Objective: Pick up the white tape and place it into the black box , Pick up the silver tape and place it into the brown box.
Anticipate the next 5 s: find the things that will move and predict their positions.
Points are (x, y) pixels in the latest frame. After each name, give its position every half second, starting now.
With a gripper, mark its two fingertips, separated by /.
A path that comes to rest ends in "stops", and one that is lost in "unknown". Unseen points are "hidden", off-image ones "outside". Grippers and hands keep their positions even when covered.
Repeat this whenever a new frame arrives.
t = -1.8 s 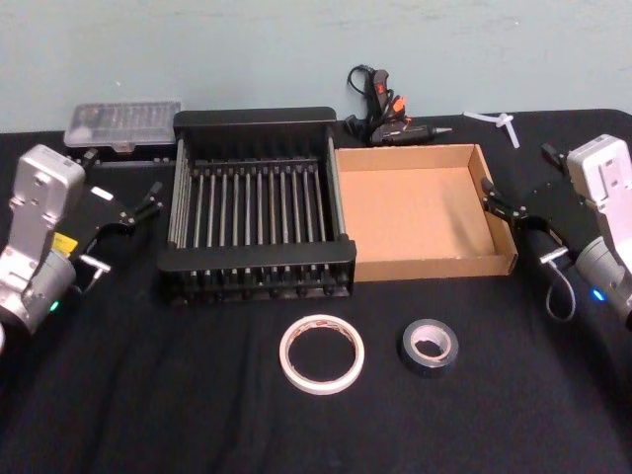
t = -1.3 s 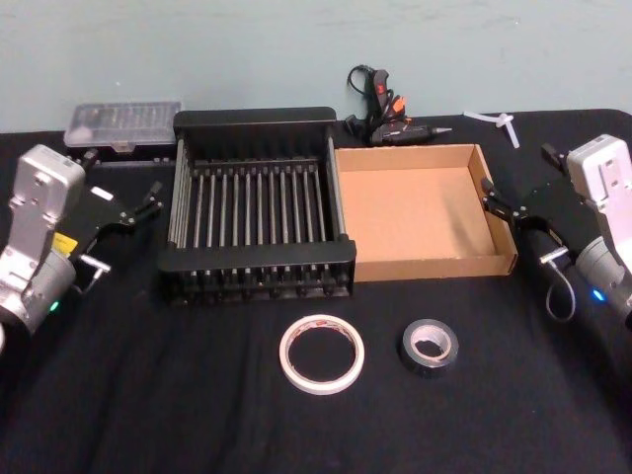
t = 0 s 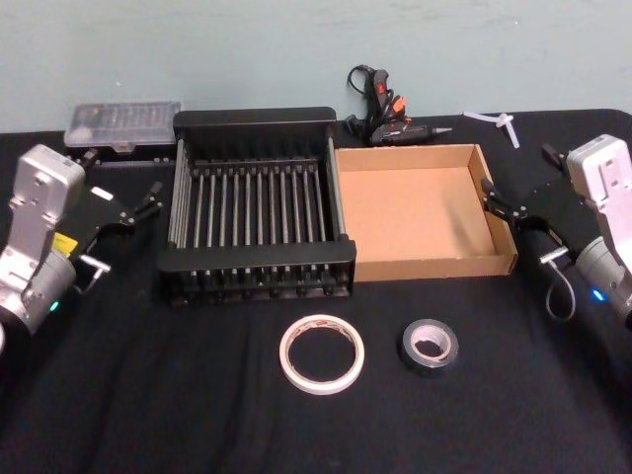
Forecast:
robot's right gripper: (491, 179)/(547, 150) (485, 177)/(541, 149) (469, 183)/(524, 155) (452, 211)/(507, 181) (444, 261)/(496, 227) (446, 307)/(497, 274) (445, 321)/(495, 287) (438, 326)/(486, 293) (432, 335)/(479, 302) stops

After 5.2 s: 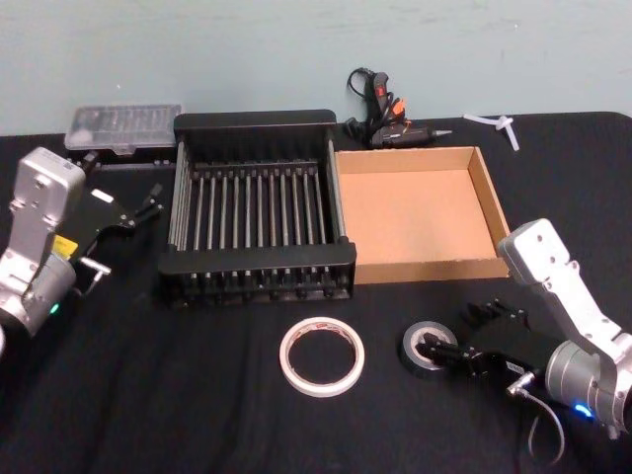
silver tape roll: (430, 347) (433, 348) (438, 342) (437, 334) (438, 308) (444, 249) (450, 198) (444, 179) (435, 187) (434, 203) (434, 211)
robot's right gripper: (433, 334)/(474, 304) (444, 326)/(464, 312) (453, 322)/(460, 317) (453, 321)/(460, 316) (454, 293)/(461, 289) (465, 225)/(473, 220) (476, 173)/(484, 169) (463, 158)/(471, 154) (450, 168)/(458, 164) (450, 185)/(457, 181) (450, 189)/(457, 185)

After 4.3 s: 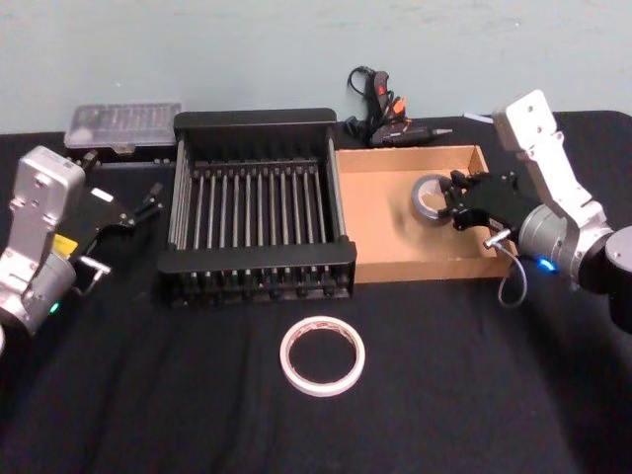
silver tape roll: (434, 199) (434, 208) (434, 215) (433, 223) stops
robot's right gripper: (450, 180)/(457, 176) (450, 189)/(457, 185) (447, 190)/(459, 183) (435, 195)/(469, 176) (430, 196)/(479, 170) (432, 184)/(482, 156) (425, 212)/(472, 179) (415, 268)/(458, 228) (385, 291)/(424, 248) (355, 300)/(393, 257) (340, 312)/(376, 270)

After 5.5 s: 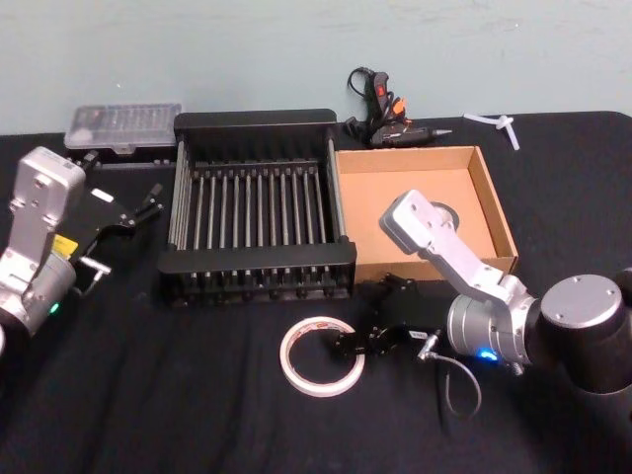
white tape roll: (322, 355) (322, 355) (322, 355) (322, 355) (322, 355) (322, 355) (329, 352) (331, 352) (329, 341) (328, 325) (327, 308)
robot's right gripper: (332, 328)/(367, 285) (329, 334)/(364, 291) (328, 337)/(362, 293) (328, 341)/(362, 296) (328, 340)/(361, 296) (335, 330)/(354, 304) (345, 320)/(350, 314) (346, 320)/(349, 314) (343, 312)/(347, 307) (346, 287)/(350, 282) (345, 271)/(349, 265)

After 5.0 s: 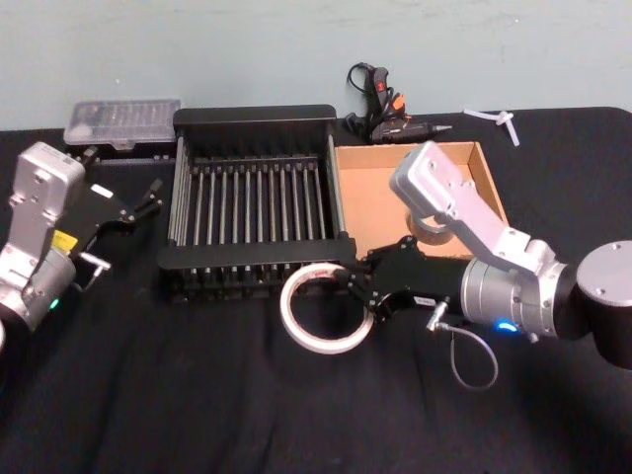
white tape roll: (327, 308) (329, 265) (326, 221) (318, 198) (305, 203) (291, 208) (284, 220) (284, 241) stops
robot's right gripper: (345, 271)/(349, 265) (354, 215)/(359, 209) (359, 168)/(364, 163) (336, 157)/(341, 152) (310, 164)/(314, 159) (301, 178)/(305, 173) (301, 181)/(305, 176) (292, 187)/(310, 167) (283, 195)/(318, 157) (297, 164)/(338, 123) (358, 155)/(405, 114)

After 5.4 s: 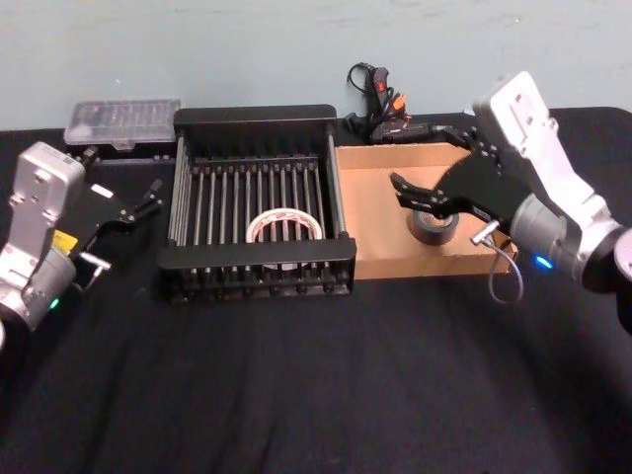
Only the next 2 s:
robot's right gripper: (401, 177)/(452, 137) (421, 208)/(472, 172) (427, 228)/(477, 195) stops

